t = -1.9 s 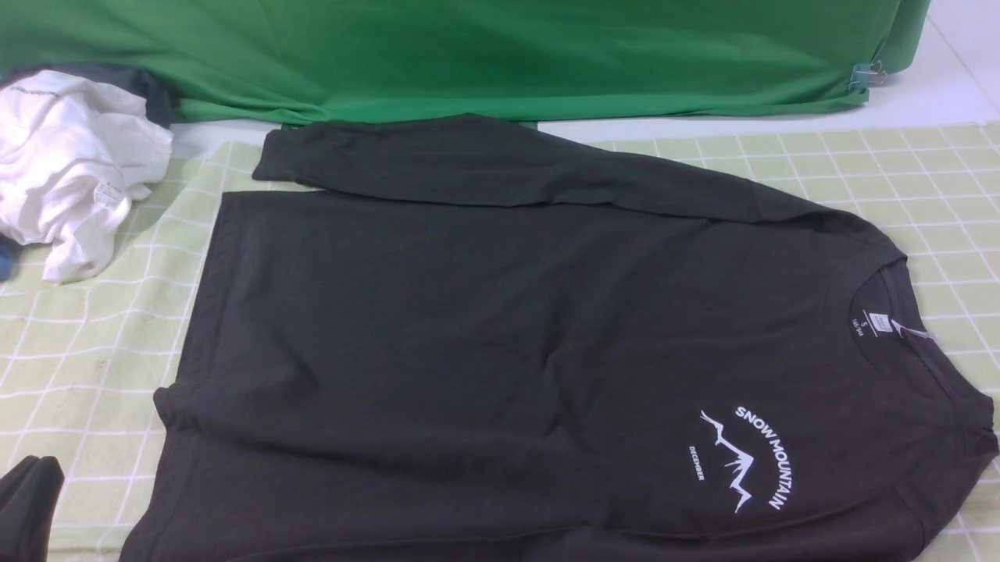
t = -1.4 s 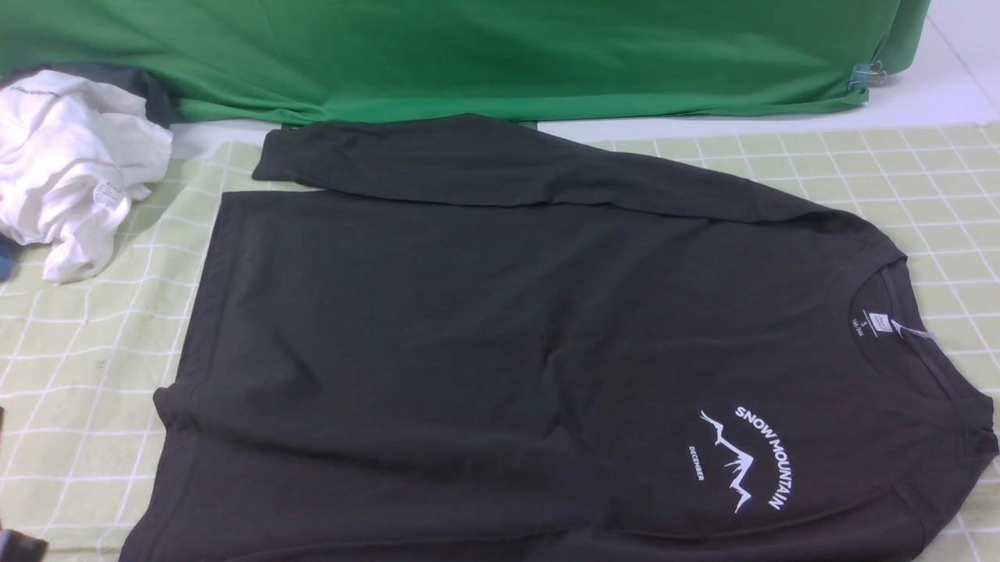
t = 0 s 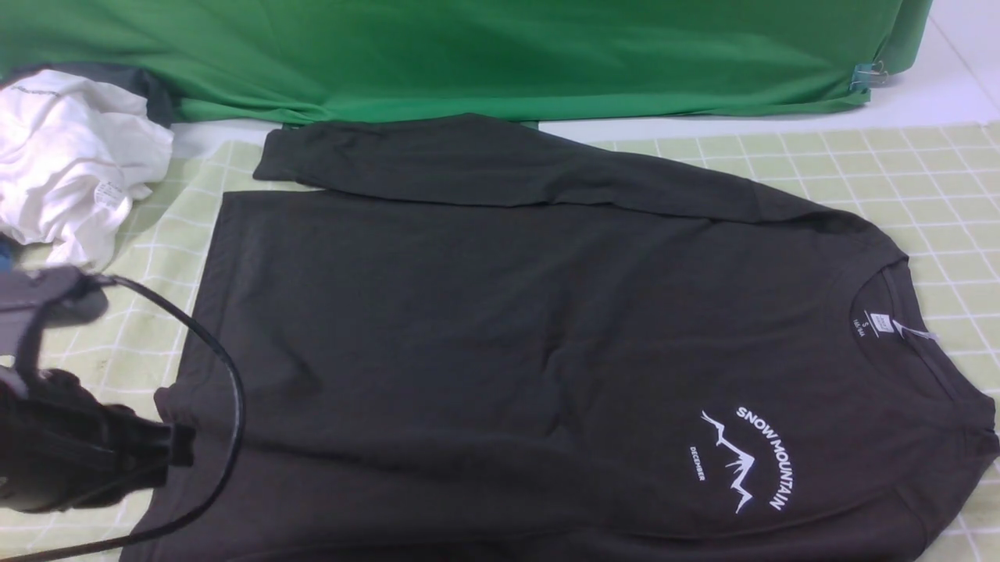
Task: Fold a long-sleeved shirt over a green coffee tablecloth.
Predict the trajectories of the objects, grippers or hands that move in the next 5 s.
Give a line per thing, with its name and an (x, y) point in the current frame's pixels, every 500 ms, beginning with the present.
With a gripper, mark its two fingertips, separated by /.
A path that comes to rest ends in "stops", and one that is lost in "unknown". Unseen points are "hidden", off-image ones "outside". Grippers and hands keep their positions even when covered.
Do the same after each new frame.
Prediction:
robot's left gripper: (156, 465)/(158, 465) (192, 529)/(193, 529) outside outside outside (189, 321)/(192, 322) (229, 267)/(231, 267) (182, 228)/(232, 243) (228, 150)/(283, 143) (255, 159)/(304, 151) (273, 163)/(292, 159)
robot's right gripper: outside outside (942, 395)/(944, 394) (940, 392)/(945, 390) (939, 392)/(946, 389) (936, 378)/(946, 374) (935, 373)/(946, 369) (932, 374)/(946, 369) (930, 392)/(946, 386) (930, 413)/(949, 405) (930, 414)/(950, 406)

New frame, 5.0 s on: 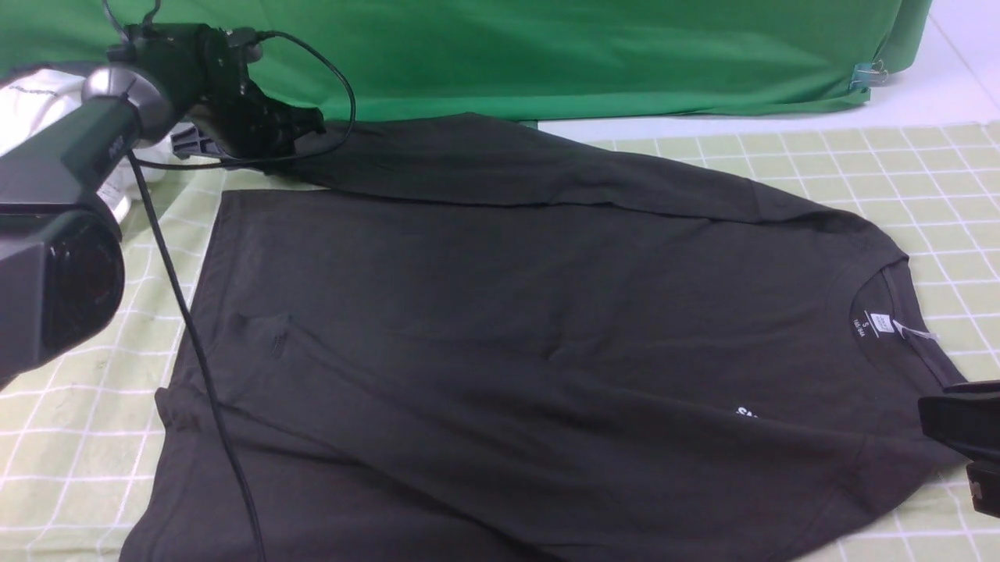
black long-sleeved shirt: (528, 361) (528, 362) (528, 375) stops
robot's left gripper: (273, 163)/(292, 159) (280, 121)/(284, 120) (269, 227)/(274, 226) (222, 386)/(228, 387) (145, 480)/(208, 486) outside outside outside outside outside outside
robot's right gripper: (930, 414)/(950, 406) (928, 402)/(948, 394) (941, 381)/(941, 381) (941, 380)/(941, 379) (932, 388)/(933, 388) (912, 368)/(913, 367) (902, 314)/(903, 314) (941, 342)/(942, 341) (832, 434)/(832, 433) (753, 428)/(754, 427) (741, 400)/(742, 398)

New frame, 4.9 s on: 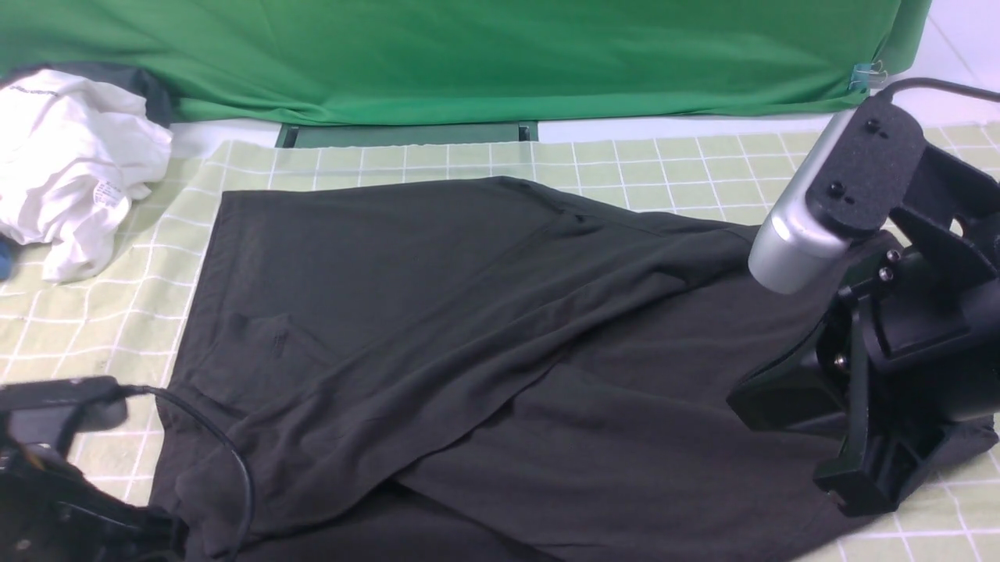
black long-sleeved shirt: (528, 382) (528, 382) (527, 384) (526, 387) (522, 394) (519, 400) (518, 397) (525, 358) (515, 332) (504, 310) (503, 308)
robot's left gripper: outside outside outside outside outside outside outside (105, 392)/(106, 391) (145, 275)/(147, 274) (174, 264)/(175, 264) (135, 219)/(172, 208)
robot's right gripper: (743, 405)/(744, 404) (738, 395)/(740, 391) (808, 462)/(811, 455) (732, 531)/(736, 519) outside/(675, 542) outside (658, 559)/(662, 549) (637, 355)/(641, 347) (606, 252)/(610, 247) (572, 227)/(576, 222) (553, 211)/(585, 182)

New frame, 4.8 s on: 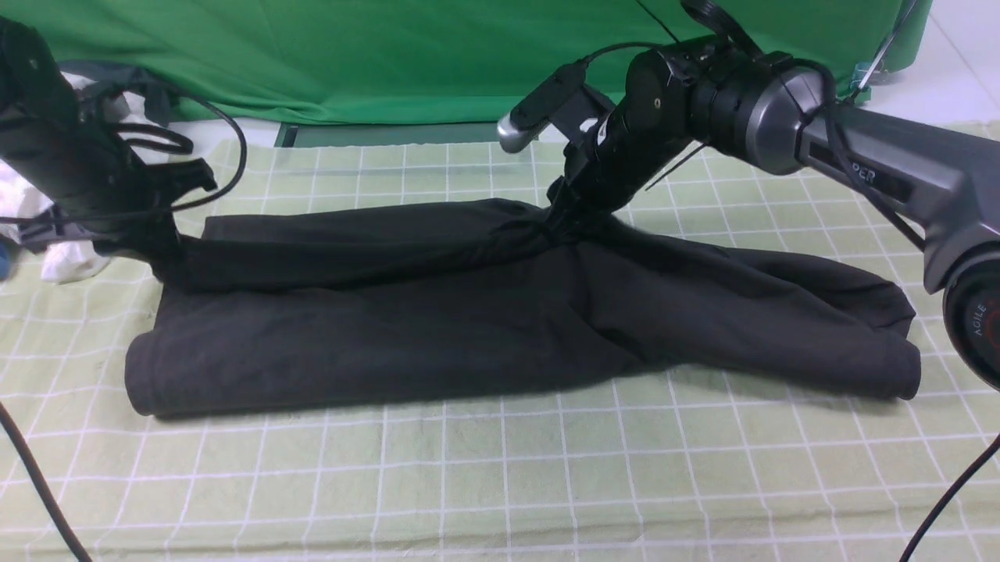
robot's left gripper: (168, 255)/(181, 250) (190, 196)/(218, 190) (425, 281)/(426, 281) (392, 217)/(393, 217) (319, 176)/(320, 176) (311, 352)/(312, 352) (294, 360)/(296, 360) (294, 359)/(296, 360) (294, 359)/(295, 359) (291, 365)/(292, 365) (281, 341)/(283, 342)
robot's right gripper: (557, 223)/(575, 206) (586, 112)/(599, 101) (621, 104)/(622, 104) (634, 128)/(634, 127) (708, 151)/(708, 150) (830, 244)/(850, 236) (784, 286)/(814, 273) (795, 309)/(801, 307) (824, 258)/(825, 258) (825, 217)/(826, 216) (846, 220)/(897, 200)

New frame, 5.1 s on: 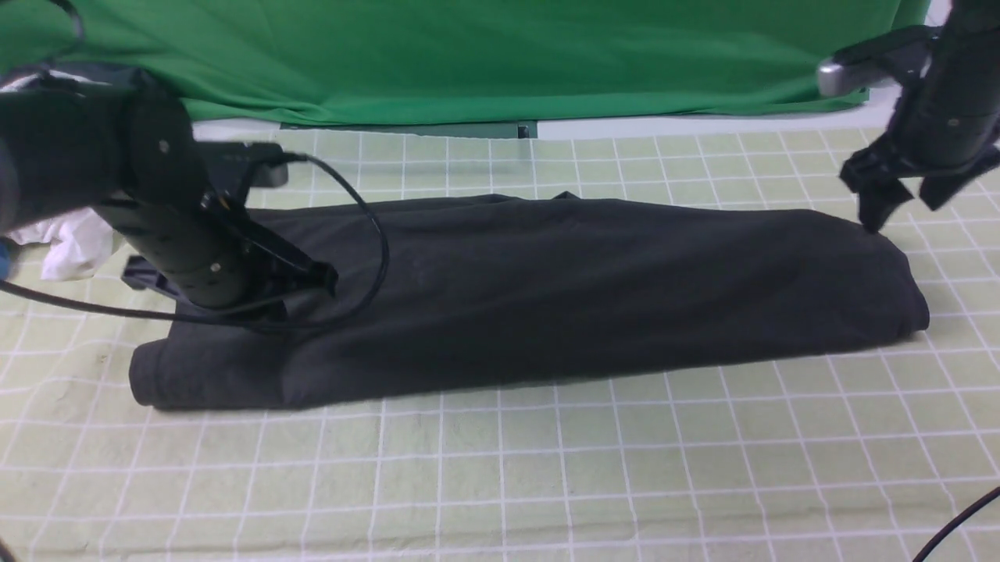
black long-sleeved shirt: (516, 297) (516, 297) (537, 295) (601, 291) (578, 293) (498, 300) (465, 302) stops
robot's left gripper: (275, 318)/(276, 318) (214, 292)/(215, 292) (123, 286)/(125, 286) (79, 304)/(81, 304) (73, 304)/(75, 305) (72, 303)/(74, 303) (90, 315)/(92, 315) (113, 390)/(115, 390) (79, 422)/(81, 422) outside outside
robot's right gripper: (875, 225)/(930, 206) (889, 259)/(946, 252) (850, 296)/(895, 294) (973, 258)/(979, 257) (848, 99)/(854, 99) (435, 168)/(441, 168) (285, 277)/(329, 275) (379, 164)/(382, 163) outside outside outside

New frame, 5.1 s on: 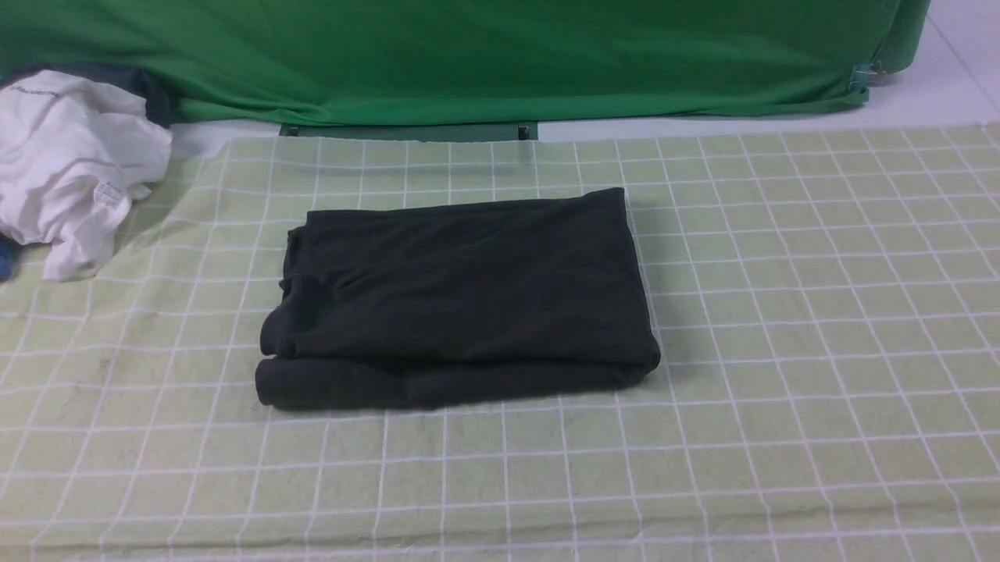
robot's left gripper: outside outside outside outside (22, 471)/(24, 471) stops

